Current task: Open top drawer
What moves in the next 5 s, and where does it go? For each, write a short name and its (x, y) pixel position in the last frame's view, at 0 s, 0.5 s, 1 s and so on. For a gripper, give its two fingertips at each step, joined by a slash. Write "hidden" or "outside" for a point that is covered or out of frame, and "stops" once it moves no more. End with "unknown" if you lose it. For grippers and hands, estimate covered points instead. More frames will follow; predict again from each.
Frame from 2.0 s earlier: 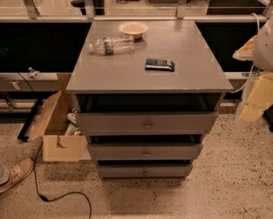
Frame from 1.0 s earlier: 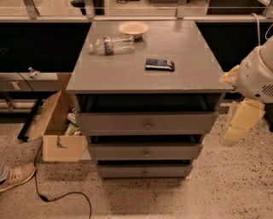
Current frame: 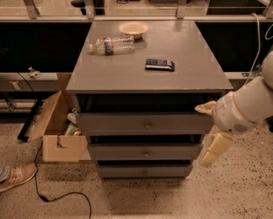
white gripper with yellow fingers: (195, 109)/(203, 165) (189, 110)/(196, 163) (182, 111)/(189, 161) (177, 112)/(183, 158) (175, 110)/(181, 154) (176, 106)/(181, 149) (175, 104)/(182, 146) (173, 105)/(182, 144) (171, 108)/(179, 139) (173, 113)/(177, 132) (174, 116)/(177, 132)

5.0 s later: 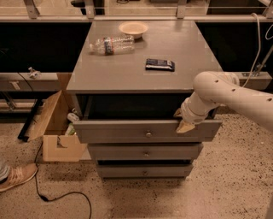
gray wooden drawer: (147, 119) (147, 119) (147, 119) (147, 120) (148, 123) (148, 126) (149, 127) (148, 129) (148, 130) (149, 131) (149, 132)
white gripper with yellow fingers: (174, 116)/(177, 132) (173, 107)/(188, 148) (173, 109)/(188, 149) (178, 115)/(192, 153) (182, 123)/(190, 148) (185, 131)/(190, 145) (189, 133)/(192, 147) (188, 135)/(192, 149) (189, 137)/(193, 152) (190, 140)/(194, 154) (192, 142)/(195, 157)

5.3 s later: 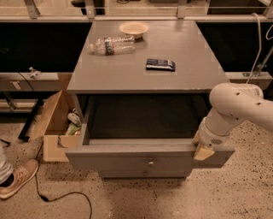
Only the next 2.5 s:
white gripper with yellow fingers: (192, 143)/(195, 159) (193, 148)/(196, 163) (196, 151)/(197, 166) (197, 152)/(198, 168) (197, 154)/(198, 170) (197, 154)/(198, 171)

